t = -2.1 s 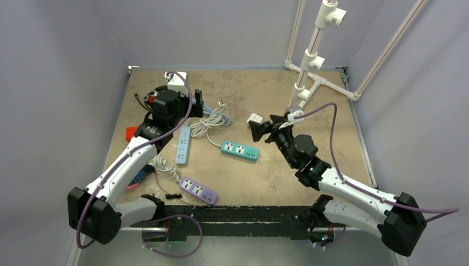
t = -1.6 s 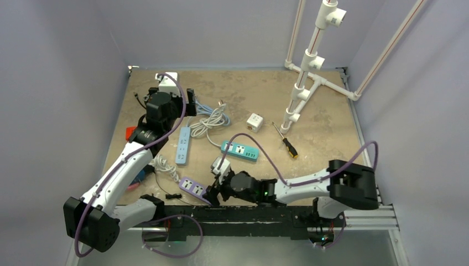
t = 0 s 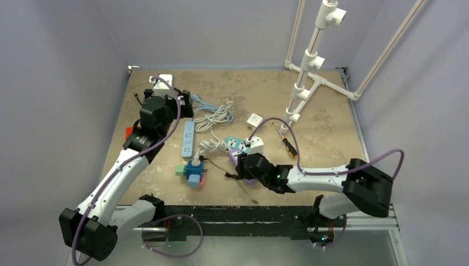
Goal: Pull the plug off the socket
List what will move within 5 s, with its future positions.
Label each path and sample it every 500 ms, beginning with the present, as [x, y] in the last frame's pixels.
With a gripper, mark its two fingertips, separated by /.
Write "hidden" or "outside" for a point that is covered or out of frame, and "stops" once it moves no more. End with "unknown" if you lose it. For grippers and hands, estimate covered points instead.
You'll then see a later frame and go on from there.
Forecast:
purple power strip: [243, 167] [257, 156] [264, 167] [265, 170] [265, 170] [265, 170] [265, 170] [265, 170] [265, 170] [265, 170] [268, 173]
blue cube socket: [194, 170] [209, 156] [213, 154] [213, 154] [213, 155] [213, 155] [213, 155] [213, 154] [213, 154] [213, 154] [225, 152]
green plug: [180, 170] [196, 155] [200, 151] hidden hidden hidden hidden [201, 150] [201, 151] [200, 151] [211, 150]
pink plug: [201, 179] [214, 167] [216, 165] [216, 166] [216, 166] [216, 167] [216, 166] [216, 166] [217, 164] [216, 164] [229, 161]
black power adapter: [198, 159] [215, 147] [219, 145] [219, 146] hidden hidden hidden hidden hidden hidden hidden
light blue plug: [193, 180] [206, 165] [210, 164] [209, 164] [209, 165] [209, 165] [209, 164] [210, 164] [211, 163] [210, 162] [224, 163]
white bundled cord with plug: [212, 147] [229, 137] [236, 137] [236, 138] [237, 138] hidden hidden hidden hidden hidden hidden
robot's left gripper: [167, 98]/[191, 100] [171, 98]/[195, 101] [187, 120]/[206, 126] [207, 141]/[222, 151] [206, 151]/[222, 161] [205, 148]/[221, 157] [180, 131]/[201, 134] [182, 131]/[202, 134] [181, 130]/[202, 133] [182, 131]/[203, 134] [184, 127]/[204, 131]
robot's right gripper: [237, 167]/[248, 164] [254, 151]/[265, 150] [255, 153]/[271, 153] [253, 151]/[272, 150] [251, 154]/[270, 151] [236, 150]/[253, 147] [217, 148]/[231, 146] [209, 143]/[223, 144] [211, 144]/[223, 146] [210, 137]/[219, 139] [221, 136]/[227, 136]

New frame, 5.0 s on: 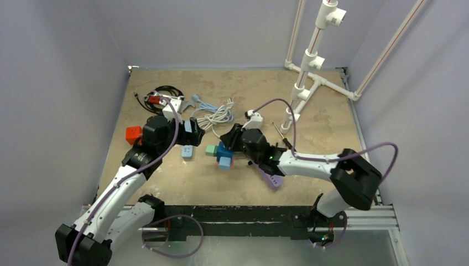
purple power strip: [268, 173] [258, 162] [256, 158] [245, 115] [241, 113] [245, 121] [247, 126] stops
green plug: [211, 150] [208, 162] stops
light blue plug: [224, 163] [224, 173] stops
white bundled cord with plug: hidden [256, 118] [254, 114] [245, 91] [227, 98] [210, 109] [211, 115] [214, 119] stops
white cube socket: [255, 122] [255, 122] hidden hidden [257, 120] [264, 120] stops
robot's left gripper: [184, 126]/[204, 131] [207, 118]/[223, 124] [193, 117]/[212, 122] [187, 116]/[207, 120] [180, 114]/[201, 117] [180, 114]/[201, 117] [180, 114]/[201, 117] [211, 122]/[226, 132] [178, 114]/[200, 116] [173, 113]/[195, 114] [173, 113]/[195, 114]
robot's right gripper: [221, 136]/[227, 136] [240, 123]/[245, 121] [238, 115]/[245, 114] [229, 92]/[236, 91] [208, 111]/[214, 108] [197, 125]/[202, 122] [194, 121]/[212, 113] [221, 139]/[240, 131] [220, 156]/[239, 153] [209, 160]/[229, 157] [214, 162]/[231, 160]

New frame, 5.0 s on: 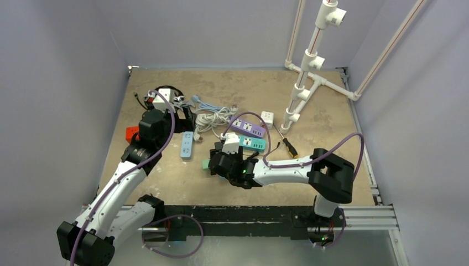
blue cube socket: [221, 159] [225, 159] [251, 135] [256, 129] [251, 131] [248, 134] [245, 133] [242, 132] [241, 132] [245, 133] [245, 128]
green plug: [208, 164] [212, 162] [235, 138] [239, 132] [235, 136] [233, 137] [230, 136] [229, 134] [227, 134] [231, 136] [228, 133]
black power adapter: [220, 147] [224, 146] [249, 120] [254, 113] [248, 116] [246, 119] [244, 119] [243, 119] [243, 118] [246, 119] [247, 116]
robot's left gripper: [173, 113]/[195, 114] [180, 113]/[201, 116] [212, 119]/[224, 129] [230, 133]/[236, 143] [234, 138]/[238, 144] [235, 141]/[236, 143] [231, 139]/[234, 141] [230, 138]/[233, 141] [229, 137]/[232, 139] [231, 138]/[234, 140] [228, 134]/[231, 137]
robot's right gripper: [214, 162]/[231, 160] [220, 159]/[234, 157] [247, 126]/[261, 125] [250, 132]/[263, 128] [244, 136]/[257, 130] [241, 139]/[253, 133] [239, 138]/[252, 134] [237, 138]/[250, 134] [237, 137]/[249, 134] [241, 139]/[253, 134] [239, 133]/[252, 130]

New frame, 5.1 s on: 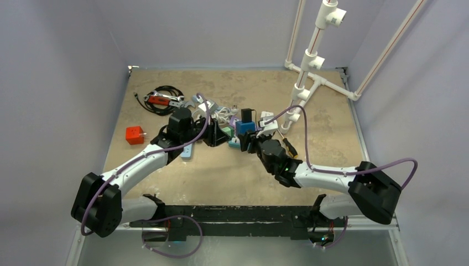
blue cube socket: [245, 128] [256, 124] [256, 124] [253, 125] [248, 127] [244, 129] stops
green plug: [227, 132] [218, 132] [216, 140] [218, 150] stops
pink plug: hidden [247, 124] [247, 124] [244, 125] [238, 127] [233, 130] stops
black power adapter: [247, 115] [259, 110] [260, 110] [256, 111] [250, 112] [244, 114] stops
robot's left gripper: [228, 134]/[231, 137] [216, 135]/[220, 136] [210, 139]/[218, 140] [204, 132]/[219, 136] [221, 121]/[232, 135] [227, 130]/[236, 143] [225, 130]/[235, 143] [221, 129]/[233, 142] [214, 126]/[227, 138] [222, 129]/[233, 145] [226, 129]/[236, 144]
robot's right gripper: [240, 133]/[253, 131] [250, 129]/[263, 126] [251, 130]/[264, 126] [250, 132]/[262, 127] [247, 131]/[257, 124] [242, 137]/[249, 129] [242, 138]/[249, 129] [244, 138]/[251, 128] [244, 141]/[250, 130] [246, 137]/[252, 128] [243, 138]/[249, 130]

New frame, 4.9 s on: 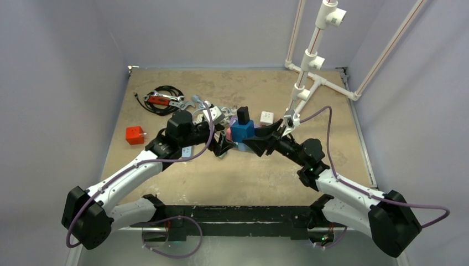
blue cube socket: [243, 131] [243, 130] [242, 129] [241, 131] [244, 137] [244, 141] [241, 144] stops
black power adapter: [243, 115] [244, 114] [243, 113] [241, 116] [245, 123] [244, 129] [242, 134] [242, 134] [241, 134] [243, 137] [244, 138]
robot's left gripper: [226, 129]/[236, 144] [220, 125]/[233, 138] [212, 121]/[227, 133] [193, 115]/[213, 123] [199, 113]/[215, 115] [214, 126]/[222, 121] [226, 133]/[229, 130] [228, 134]/[229, 133] stops
robot's right gripper: [243, 138]/[249, 129] [243, 138]/[249, 129] [242, 137]/[248, 129] [242, 138]/[248, 128] [247, 147]/[252, 135] [244, 156]/[249, 140] [242, 155]/[248, 140] [243, 154]/[249, 140] [240, 154]/[247, 138] [234, 154]/[242, 134] [233, 153]/[242, 133]

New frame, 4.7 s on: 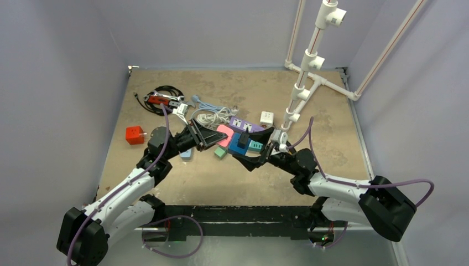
blue cube socket: [239, 144] [239, 143] [240, 143] [242, 144] [245, 142] [248, 140] [248, 140] [249, 141] [239, 136] [232, 136] [229, 139]
pink plug: [224, 136] [224, 134] [223, 133] [216, 126] [214, 128] [212, 135] [212, 136] [211, 141] stops
black power adapter: [244, 139] [244, 138] [245, 139] [247, 140] [251, 138] [254, 137] [254, 137] [255, 137] [242, 129] [229, 127] [225, 131]
robot's left gripper: [226, 136]/[226, 135] [226, 134]/[226, 133] [225, 133]/[225, 132] [218, 126]/[219, 125] [211, 123]/[213, 122] [212, 136]/[214, 136] [211, 136]/[214, 136] [201, 134]/[216, 134] [192, 111]/[209, 114] [208, 113]/[221, 120] [220, 122]/[231, 130]
robot's right gripper: [233, 154]/[242, 134] [233, 151]/[240, 136] [233, 152]/[241, 137] [235, 153]/[242, 138] [239, 150]/[247, 135] [240, 149]/[248, 135] [240, 149]/[248, 135] [241, 149]/[249, 135] [232, 144]/[241, 132] [225, 145]/[236, 135] [225, 146]/[235, 137]

